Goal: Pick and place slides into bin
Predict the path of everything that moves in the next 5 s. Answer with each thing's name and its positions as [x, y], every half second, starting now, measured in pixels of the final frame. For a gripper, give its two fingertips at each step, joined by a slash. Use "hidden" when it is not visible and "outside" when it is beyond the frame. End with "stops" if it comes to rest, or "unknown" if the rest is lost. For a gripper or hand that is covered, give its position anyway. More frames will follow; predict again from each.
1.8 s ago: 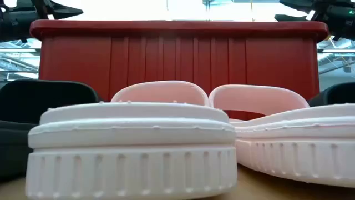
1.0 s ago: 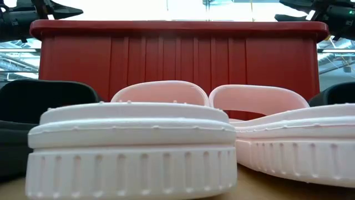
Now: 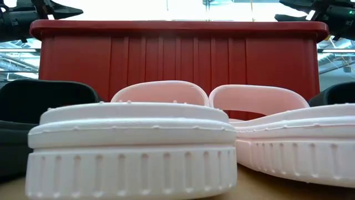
left gripper: [83, 11]/[81, 13] [83, 11]/[81, 13] [83, 11]/[81, 13] [83, 11]/[81, 13] [83, 11]/[81, 13] [80, 11]/[76, 21] [78, 12]/[73, 27] outside outside outside outside
right gripper: [275, 17]/[280, 1] [275, 17]/[280, 1] [275, 17]/[280, 1] [277, 10]/[290, 0] [283, 2]/[300, 0] [286, 1]/[301, 0] [288, 0]/[302, 0] outside outside outside outside

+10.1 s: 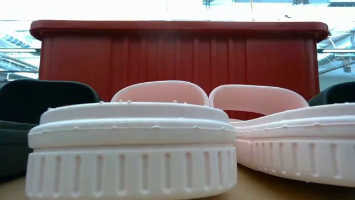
right gripper: outside outside outside outside outside outside outside outside [234, 58]/[247, 58] [238, 77]/[251, 77] [241, 92]/[255, 92]

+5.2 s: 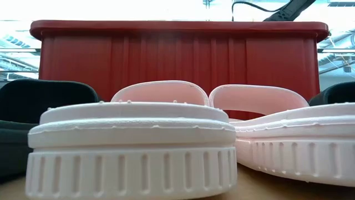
right gripper: [242, 96]/[256, 96] [242, 99]/[256, 99] [241, 102]/[257, 102] [240, 96]/[259, 96] [238, 89]/[260, 89] [241, 69]/[264, 70] [241, 41]/[265, 46] [225, 11]/[256, 27] outside outside outside

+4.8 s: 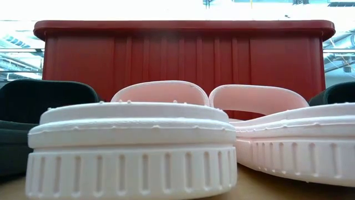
black slide sandal: [343, 114] [343, 114] [343, 114] [343, 114] [342, 114] [341, 113] [337, 105] [334, 88] hidden hidden hidden
right gripper: outside outside outside outside outside [341, 103]/[353, 106] [335, 93]/[348, 96] [330, 66]/[342, 69] outside outside outside

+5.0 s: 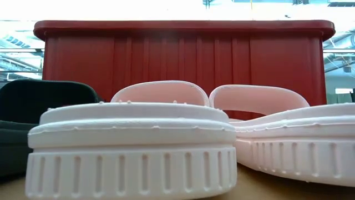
red plastic bin: [184, 76] [184, 76] [184, 76] [184, 76] [187, 76] [192, 76] [196, 75] [203, 74] [210, 73] [218, 73] [226, 73]
black slide sandal: hidden [211, 3] [234, 10] hidden hidden hidden hidden hidden hidden hidden hidden
black slide sandal: [36, 126] [36, 126] [36, 126] [36, 126] [36, 126] [36, 126] [36, 126] [41, 129] [44, 131] stops
pink slide sandal: [135, 144] [135, 144] [135, 144] [135, 144] [135, 144] [135, 144] [135, 144] [158, 146] [174, 147] stops
pink slide sandal: [290, 135] [290, 135] [290, 135] [290, 135] [290, 135] [290, 135] [290, 135] [295, 135] [299, 135] stops
right gripper: outside outside outside [256, 51]/[267, 53] [257, 60]/[268, 62] [259, 74]/[270, 75] [260, 88]/[272, 89] [264, 95]/[276, 96] [270, 90]/[284, 91] [277, 79]/[294, 81] [283, 68]/[304, 70]

